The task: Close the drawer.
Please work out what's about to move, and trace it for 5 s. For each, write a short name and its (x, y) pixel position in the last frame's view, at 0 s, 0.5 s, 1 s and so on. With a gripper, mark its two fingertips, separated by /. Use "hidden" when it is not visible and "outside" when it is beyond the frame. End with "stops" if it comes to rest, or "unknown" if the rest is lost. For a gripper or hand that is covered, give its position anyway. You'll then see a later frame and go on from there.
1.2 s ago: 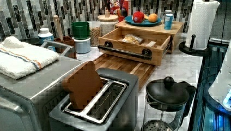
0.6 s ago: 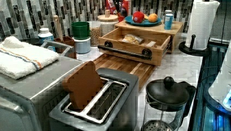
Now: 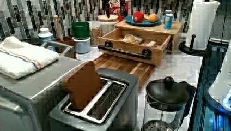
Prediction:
wooden drawer with black handle: (134, 46) (134, 46) (134, 46) (134, 46) (134, 46) (135, 45) (137, 43) (141, 40) (144, 38) (147, 35) (147, 35)
black robot gripper: (108, 18)/(123, 14) (100, 26)/(117, 24) (99, 39)/(108, 37) (102, 51)/(103, 50) (117, 63)/(118, 62) (125, 62)/(126, 62) (124, 55)/(126, 54) (124, 51)/(126, 50) (129, 47)/(130, 47) (133, 44)/(134, 44) (133, 44)/(134, 43)

